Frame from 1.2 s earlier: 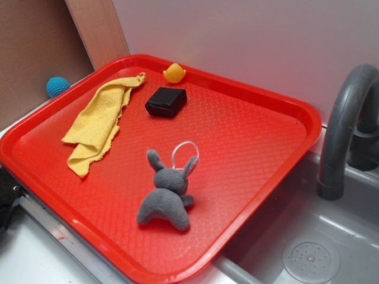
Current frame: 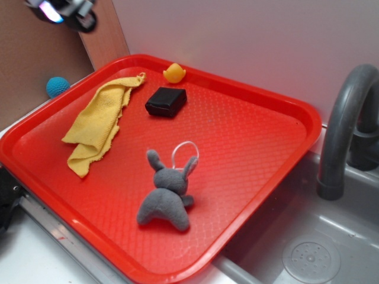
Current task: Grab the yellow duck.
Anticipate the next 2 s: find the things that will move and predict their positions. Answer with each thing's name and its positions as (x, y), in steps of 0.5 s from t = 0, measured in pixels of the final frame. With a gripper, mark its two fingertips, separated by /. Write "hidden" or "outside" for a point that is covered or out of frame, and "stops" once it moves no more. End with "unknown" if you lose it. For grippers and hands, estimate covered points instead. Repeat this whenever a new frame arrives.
yellow rubber duck: (174, 73) (174, 73) (174, 73) (160, 76) (123, 58)
black box: (166, 102) (166, 102) (166, 102) (162, 106) (158, 111)
robot's right gripper: (52, 19)/(80, 25) (113, 49)/(140, 55) (148, 66)/(175, 72) (162, 74)/(182, 81) (123, 63)/(142, 69)

